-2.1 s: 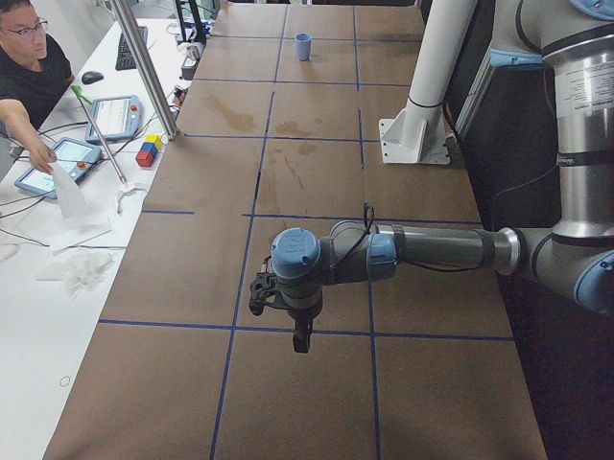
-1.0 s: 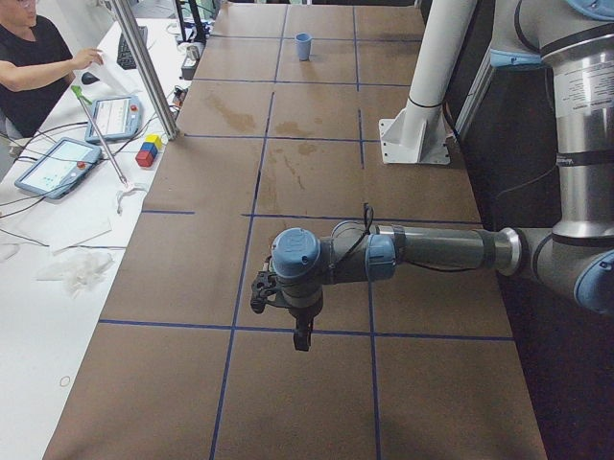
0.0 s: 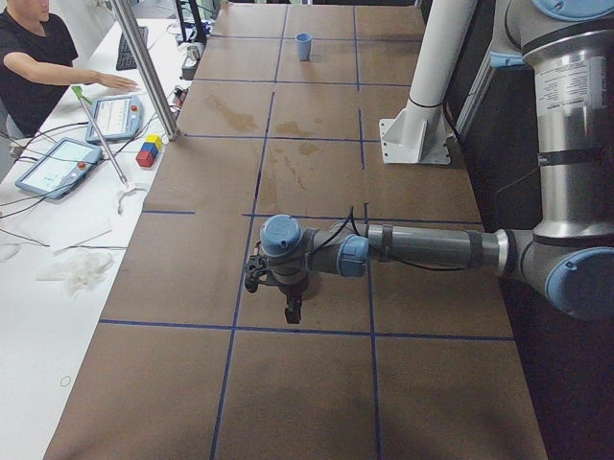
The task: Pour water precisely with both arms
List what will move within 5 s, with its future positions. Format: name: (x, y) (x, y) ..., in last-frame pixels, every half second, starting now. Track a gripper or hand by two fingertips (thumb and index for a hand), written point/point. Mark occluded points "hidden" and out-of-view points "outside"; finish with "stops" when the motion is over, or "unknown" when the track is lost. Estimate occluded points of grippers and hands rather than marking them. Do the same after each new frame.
pale green bowl: hidden hidden hidden (300, 279) (297, 271) (294, 262) (295, 237) (300, 193) (304, 149) (305, 144) (307, 140)
hand on the left: (129, 81)/(138, 87) (139, 81)/(150, 85) (150, 80)/(162, 84) (155, 80)/(168, 83) (142, 82)/(153, 85) (128, 83)/(137, 87) (115, 85)/(123, 90) (103, 86)/(112, 93) (91, 87)/(102, 97) (101, 83)/(112, 90) (110, 78)/(122, 84)
robot's left gripper: (297, 317)/(300, 285) (284, 301)/(286, 272) (288, 299)/(289, 271) (293, 296)/(294, 274) (295, 292)/(295, 280) (292, 279)/(292, 278) (285, 246)/(286, 245) (296, 197)/(296, 196) (302, 160)/(302, 159) (305, 145)/(305, 144) (309, 142)/(309, 142)

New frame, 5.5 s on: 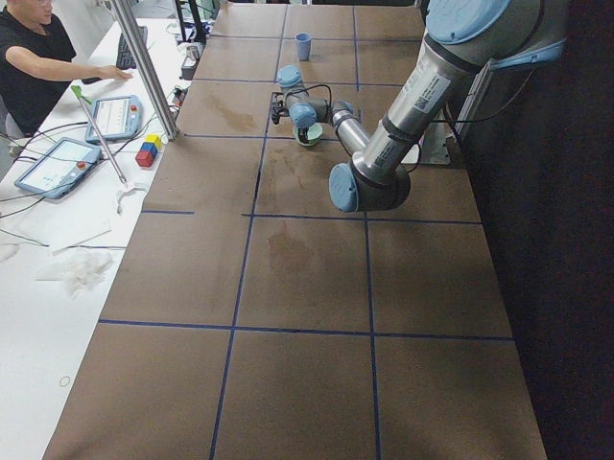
hand on the left: (120, 74)/(132, 77) (142, 72)/(157, 75) (141, 69)/(154, 72) (124, 65)/(134, 69) (108, 61)/(114, 66) (92, 63)/(96, 70) (75, 73)/(79, 81) (59, 83)/(61, 92) (51, 97)/(54, 103) (56, 101)/(61, 106) (57, 101)/(62, 106)
robot's left gripper: (308, 142)/(308, 132) (302, 138)/(302, 118) (297, 143)/(297, 121) (292, 157)/(289, 133) (287, 170)/(283, 147) (283, 181)/(279, 158) stops
robot's right gripper: (325, 2)/outside (326, 6)/(319, 1) (326, 18)/(320, 13) (324, 38)/(319, 32) (323, 43)/(320, 35) (321, 42)/(319, 33) (319, 46)/(318, 35) (318, 45)/(318, 35) (315, 44)/(316, 34) stops

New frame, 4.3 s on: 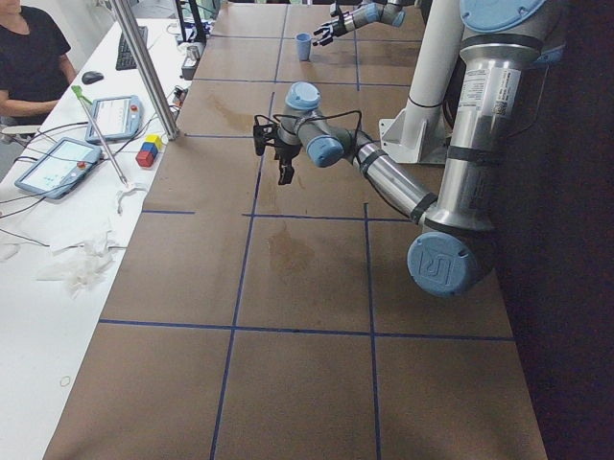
robot's right gripper: (314, 44)/(315, 34) (312, 45)/(313, 35) (311, 47)/(312, 37) (311, 50)/(312, 40) (310, 52)/(311, 41) (309, 51)/(311, 40) (307, 51)/(308, 41) (305, 50)/(307, 40) (302, 51)/(304, 41) (300, 52)/(302, 42) (298, 52)/(300, 43)

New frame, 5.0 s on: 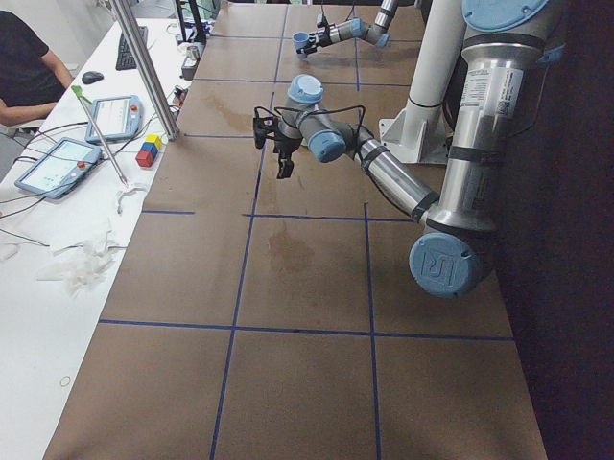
blue cup: (301, 45) (297, 49) (293, 54) (296, 66) hidden hidden hidden hidden hidden hidden hidden
robot's right gripper: (298, 51)/(300, 43) (293, 51)/(293, 42) (287, 60)/(286, 50) (292, 73)/(289, 63) (302, 93)/(298, 81) (307, 104)/(302, 89) (309, 109)/(303, 93) stops

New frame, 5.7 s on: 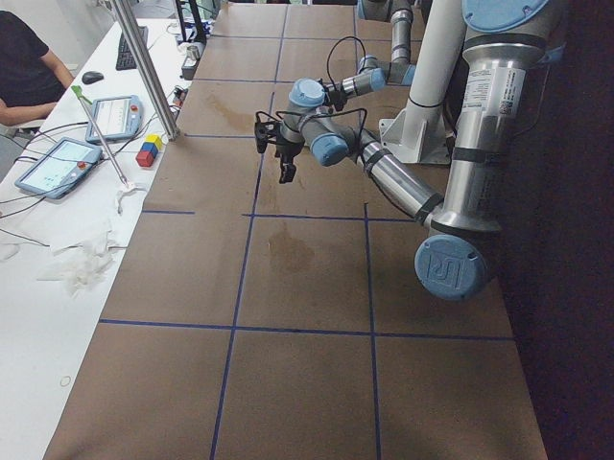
blue cup: hidden hidden hidden hidden hidden (308, 77) (308, 61) (309, 55) (309, 50) (307, 44) (304, 45)
robot's right gripper: (308, 111)/(301, 96) (308, 112)/(301, 96) (308, 111)/(301, 96) (307, 111)/(301, 94) (306, 105)/(301, 88) (305, 89)/(302, 75) (305, 70)/(304, 58) (305, 64)/(306, 54) (308, 57)/(308, 48) (304, 50)/(305, 42) (300, 50)/(302, 42)

